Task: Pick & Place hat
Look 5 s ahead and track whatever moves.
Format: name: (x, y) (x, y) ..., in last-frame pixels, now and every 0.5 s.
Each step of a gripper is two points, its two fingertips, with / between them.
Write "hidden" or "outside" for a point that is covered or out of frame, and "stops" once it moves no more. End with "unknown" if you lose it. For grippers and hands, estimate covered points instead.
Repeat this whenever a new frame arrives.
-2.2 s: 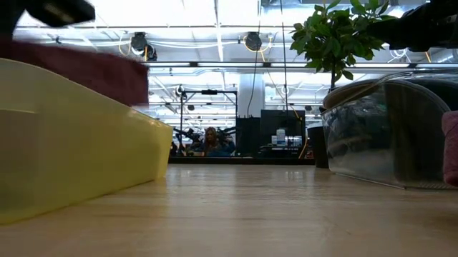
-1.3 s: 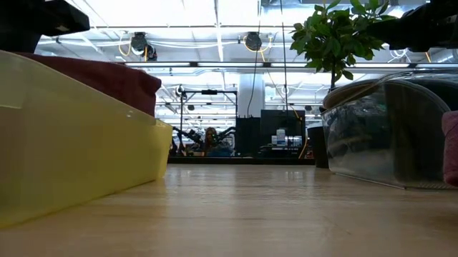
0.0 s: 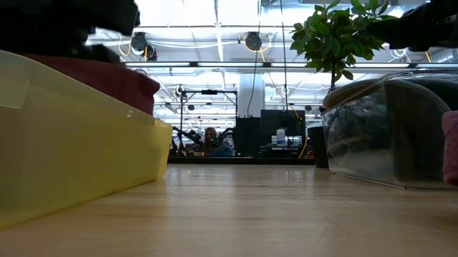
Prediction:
maroon cloth hat: (455, 148) (455, 148) (455, 148) (455, 148) (455, 148) (455, 148) (455, 148) (455, 148) (455, 148) (448, 112) (437, 50)
robot's left gripper: (52, 124)/(51, 124) (47, 143)/(44, 143) (100, 61)/(96, 61) outside (101, 18)/(100, 18) (98, 28)/(96, 28) (96, 30)/(96, 30) (98, 30)/(95, 29) (97, 30)/(96, 30) (98, 36)/(94, 36) (98, 37)/(94, 36)
robot's right gripper: (365, 34)/(365, 34) (365, 34)/(365, 34) (365, 34)/(365, 34) (365, 33)/(365, 33) (366, 32)/(366, 32) outside outside outside outside outside outside

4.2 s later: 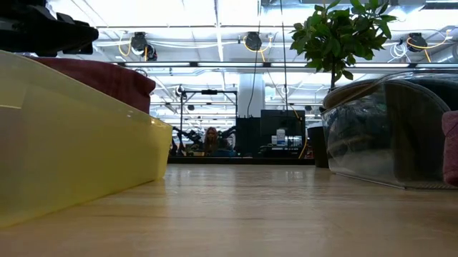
maroon cloth hat: (72, 98) (72, 98) (72, 98) (72, 98) (72, 98) (72, 98) hidden hidden (63, 98) stops
maroon cloth hat: (455, 148) (444, 87) (432, 26) (315, 9) (163, 17) (100, 27) (91, 48) (81, 69) (73, 69) (70, 64) (70, 64)
robot's left gripper: (98, 31)/(95, 31) (98, 36)/(94, 36) (98, 36)/(94, 36) (99, 12)/(96, 11) (113, 39)/(112, 38) (108, 26)/(107, 26) (103, 18)/(102, 18) outside outside outside outside
robot's right gripper: outside outside outside outside outside outside (62, 86)/(62, 86) (47, 100)/(54, 105) outside/(10, 65) outside outside

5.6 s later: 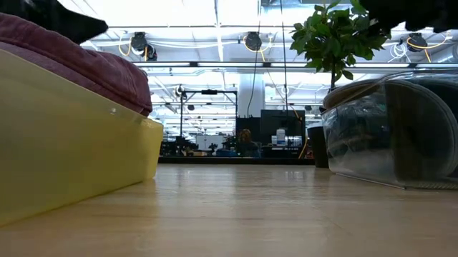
maroon cloth hat: (70, 64) (70, 64) (70, 64) (70, 64) (73, 67) (76, 69) stops
robot's left gripper: (107, 22)/(106, 21) (111, 37)/(110, 35) (118, 15)/(118, 14) (76, 41)/(74, 41) (49, 125)/(48, 125) (35, 149)/(34, 149) (81, 53)/(80, 53) outside outside (82, 2)/(82, 2) (103, 40)/(102, 40)
robot's right gripper: (352, 5)/(352, 5) (365, 6)/(365, 6) (357, 11)/(357, 11) (358, 10)/(358, 10) (358, 10)/(358, 10) (358, 10)/(358, 10) (357, 11)/(357, 11) (352, 25)/(352, 25) (354, 35)/(354, 35) (365, 23)/(365, 23) (362, 40)/(362, 40)

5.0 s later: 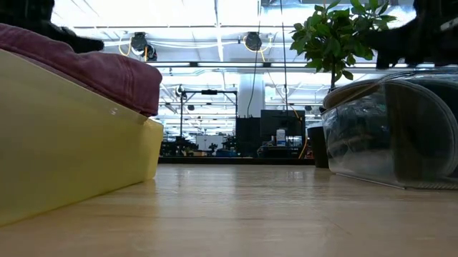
robot's left gripper: (103, 40)/(102, 40) (108, 53)/(107, 53) (106, 42)/(106, 42) (98, 53)/(98, 53) (98, 54)/(98, 54) stops
robot's right gripper: (362, 40)/(362, 40) (352, 65)/(352, 65) (353, 57)/(353, 57) (357, 65)/(357, 65) (355, 68)/(355, 68) stops

